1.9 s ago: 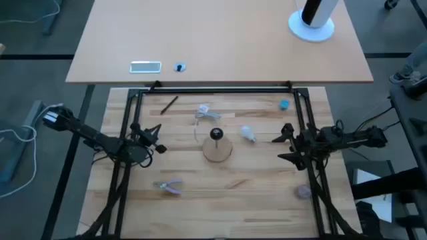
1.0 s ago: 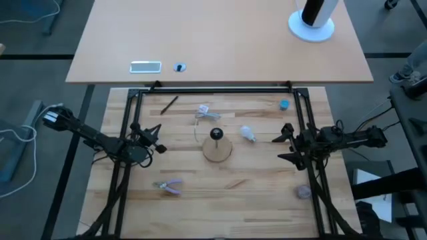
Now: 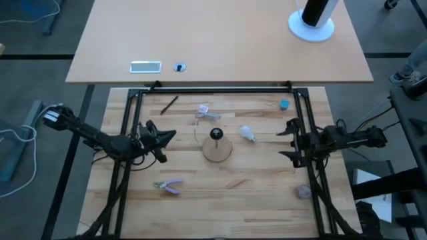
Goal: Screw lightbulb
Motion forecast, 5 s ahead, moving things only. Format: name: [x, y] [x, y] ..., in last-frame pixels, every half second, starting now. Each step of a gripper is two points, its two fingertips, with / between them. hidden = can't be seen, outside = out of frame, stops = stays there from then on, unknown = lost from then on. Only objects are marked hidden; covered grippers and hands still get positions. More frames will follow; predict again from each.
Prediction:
white light bulb: [248, 133] [248, 133] [248, 133] [248, 133] [248, 133] [248, 133] [248, 133] hidden hidden [238, 114] [242, 114]
robot's left gripper: [177, 132]/[177, 132] [189, 131]/[189, 131] [195, 140]/[195, 140] [194, 132]/[194, 132] [194, 133]/[194, 133] [192, 130]/[192, 130] [190, 129]/[190, 129] [190, 130]/[190, 130] [190, 130]/[190, 130] [190, 130]/[190, 130] [191, 126]/[191, 126]
robot's right gripper: [278, 151]/[276, 135] [273, 133]/[274, 122] [273, 127]/[275, 115] [267, 122]/[272, 107] [253, 132]/[258, 117] [250, 126]/[257, 116] [249, 140]/[255, 131] [247, 141]/[253, 132] [246, 141]/[250, 135] [240, 125]/[242, 121] [238, 120]/[238, 115]

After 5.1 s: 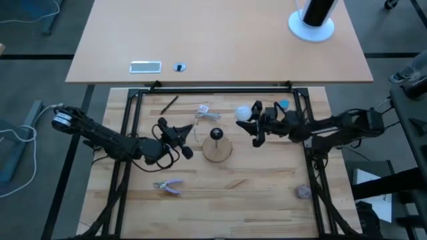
white light bulb: [244, 114] [227, 120] [220, 123] [217, 124] stops
robot's left gripper: [193, 125]/[193, 125] [195, 123]/[195, 123] [195, 122]/[195, 122] [196, 124]/[196, 124] [202, 127]/[202, 127] stops
robot's right gripper: [235, 122]/[235, 116] [221, 126]/[220, 121] [214, 130]/[213, 125] [212, 131]/[212, 126] [212, 131]/[212, 125] [211, 134]/[211, 126] [211, 134]/[211, 126] [212, 134]/[213, 125] [213, 135]/[214, 127] stops

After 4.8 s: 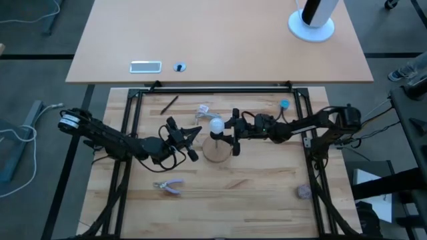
robot's right gripper: [214, 135]/[214, 127] [219, 136]/[219, 128] [228, 134]/[229, 126] [232, 122]/[232, 120] [229, 120]/[229, 120] [227, 121]/[227, 121] [224, 123]/[224, 123] [224, 126]/[224, 126] [227, 122]/[227, 122] [225, 123]/[225, 123] [225, 127]/[225, 127]

